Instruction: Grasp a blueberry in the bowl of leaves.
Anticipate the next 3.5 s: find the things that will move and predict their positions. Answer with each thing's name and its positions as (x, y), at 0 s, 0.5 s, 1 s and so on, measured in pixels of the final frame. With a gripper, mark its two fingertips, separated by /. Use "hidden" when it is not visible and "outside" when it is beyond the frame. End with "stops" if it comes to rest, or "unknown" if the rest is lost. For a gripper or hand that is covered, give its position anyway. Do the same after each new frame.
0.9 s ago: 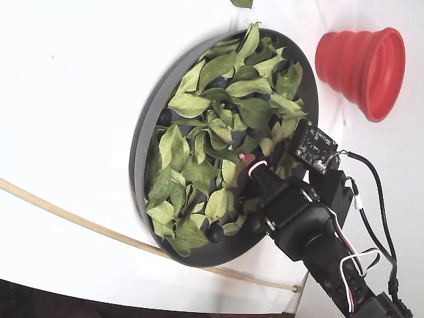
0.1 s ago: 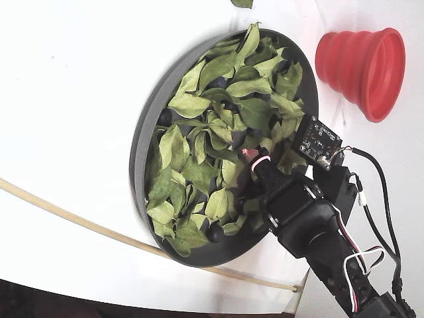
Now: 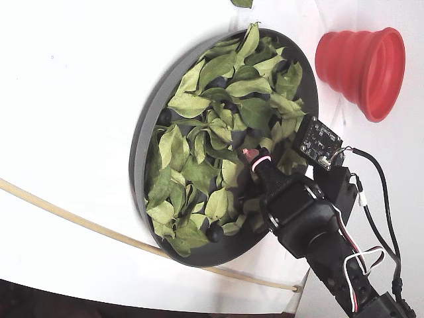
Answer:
black gripper with pink fingertips: (244, 152)/(253, 153) (258, 129)/(266, 131) (248, 124)/(257, 126) (246, 119)/(255, 121) (244, 116)/(254, 118) (244, 116)/(255, 117) (244, 118)/(255, 119) (241, 125)/(254, 125)

